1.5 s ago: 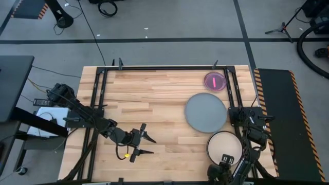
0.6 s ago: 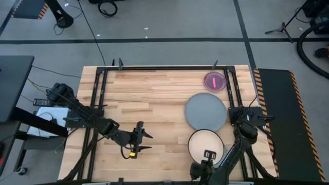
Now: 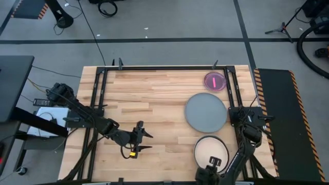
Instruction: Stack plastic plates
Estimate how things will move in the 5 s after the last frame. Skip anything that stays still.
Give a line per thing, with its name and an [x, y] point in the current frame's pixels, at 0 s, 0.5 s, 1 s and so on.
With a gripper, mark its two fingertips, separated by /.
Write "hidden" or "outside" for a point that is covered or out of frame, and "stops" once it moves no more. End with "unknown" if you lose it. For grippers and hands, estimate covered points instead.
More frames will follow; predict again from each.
cream plate with black rim: [212, 154] [210, 153] [209, 151] [200, 151] [190, 151] [174, 144] [164, 141] [163, 143] [163, 144] [163, 144] [162, 140]
robot's left gripper: [153, 138]/[152, 147] [153, 137]/[152, 146] [153, 138]/[152, 146] [153, 137]/[152, 146] [152, 137]/[151, 146] [149, 138]/[148, 147] [146, 143]/[143, 152] [146, 142]/[144, 151] [145, 142]/[143, 151] [141, 126]/[142, 134] [140, 121]/[140, 128]
robot's right gripper: [206, 172]/[207, 170] [201, 174]/[203, 167] [202, 171]/[202, 164] [201, 169]/[201, 163] [188, 171]/[186, 165] [178, 163]/[175, 158] [168, 158]/[165, 154] [174, 162]/[171, 157] [174, 162]/[170, 153] [175, 158]/[171, 150] [172, 154]/[169, 147]

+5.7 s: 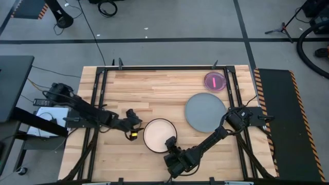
cream plate with black rim: [160, 136] [163, 136] [172, 126] [190, 113] [206, 111] [206, 113] stops
robot's left gripper: [142, 122]/[144, 128] [147, 126]/[148, 133] [142, 126]/[142, 133] [142, 127]/[143, 135] [142, 128]/[143, 136] [144, 131]/[143, 138] [143, 131]/[143, 139] [144, 138]/[142, 147] [144, 146]/[141, 155] stops
robot's right gripper: [168, 149]/[166, 143] [168, 150]/[167, 148] [173, 142]/[173, 140] [190, 130]/[190, 128] [204, 126]/[205, 125] [199, 129]/[200, 127] [197, 132]/[199, 128] [199, 126]/[201, 121] [203, 101]/[207, 98] [197, 85]/[202, 83] [203, 84]/[207, 82]

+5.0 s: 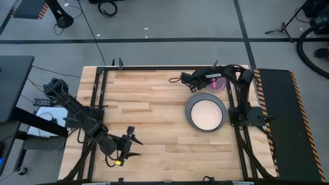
small translucent purple plate: [215, 82] [215, 82] [215, 81] [197, 78] [182, 93] [170, 113] [180, 109] [198, 118] [209, 115] stops
robot's left gripper: [143, 145]/[141, 155] [140, 140]/[138, 149] [139, 131]/[139, 139] [139, 129]/[139, 137] [139, 128]/[140, 136] [140, 127]/[141, 135] [139, 131]/[140, 138] stops
robot's right gripper: [203, 84]/[207, 82] [205, 83]/[208, 81] [205, 83]/[206, 83] [195, 79]/[196, 79] [174, 102]/[174, 101] [171, 125]/[171, 125] [179, 123]/[179, 123] [195, 130]/[195, 130] [205, 125]/[205, 125] [204, 124]/[204, 124] [202, 122]/[202, 122]

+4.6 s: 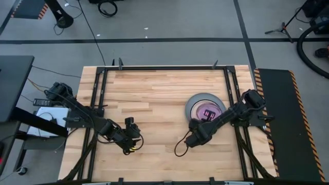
cream plate with black rim: [206, 115] [206, 115] [208, 111] [209, 108] [208, 107] [206, 108] stops
small translucent purple plate: [209, 114] [208, 113] [208, 110] [209, 107] [208, 106] [206, 107] stops
robot's left gripper: [141, 131]/[141, 139] [140, 131]/[140, 139] [139, 133]/[138, 142] [145, 137]/[143, 145] [144, 139]/[142, 147] [144, 139]/[142, 147] [144, 138]/[141, 147] [141, 144]/[138, 152] [146, 135]/[144, 144] [153, 105]/[154, 112] [146, 98]/[147, 106]
robot's right gripper: [204, 123]/[204, 123] [202, 122]/[202, 122] [201, 121]/[201, 120] [201, 116]/[201, 116] [201, 114]/[201, 114] [196, 119]/[196, 118] [200, 117]/[200, 117] [199, 120]/[201, 117] [181, 120]/[183, 115] [170, 98]/[171, 95] [177, 93]/[177, 93]

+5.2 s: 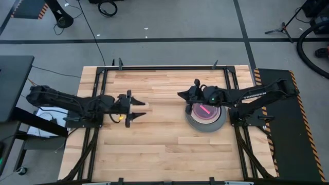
robot's left gripper: [146, 104]/[146, 112] [145, 101]/[145, 109] [142, 95]/[143, 103] [140, 93]/[142, 101] [139, 94]/[140, 102] [136, 95]/[137, 103] [127, 90]/[128, 97] [122, 87]/[123, 94] [119, 85]/[121, 93] [125, 94]/[125, 103] [127, 98]/[126, 106]
robot's right gripper: [177, 94]/[177, 93] [175, 83]/[175, 83] [176, 79]/[176, 79] [180, 78]/[180, 78] [185, 80]/[185, 80] [188, 90]/[188, 90] [196, 83]/[196, 83] [198, 84]/[198, 84] [200, 83]/[200, 83] stops

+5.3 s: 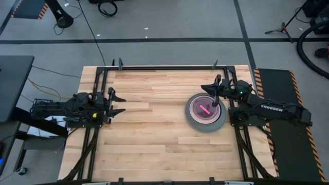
robot's left gripper: [127, 101]/[126, 109] [125, 101]/[124, 110] [125, 101]/[123, 110] [124, 101]/[123, 109] [125, 101]/[123, 110] [127, 100]/[126, 108] [127, 100]/[127, 108] [128, 96]/[130, 104] [126, 99]/[126, 107] [126, 106]/[125, 112] [128, 111]/[127, 113]
robot's right gripper: [201, 85]/[201, 85] [201, 96]/[201, 96] [202, 99]/[202, 99] [207, 103]/[207, 103] [208, 95]/[208, 95] [206, 101]/[206, 101] [206, 104]/[206, 103] stops

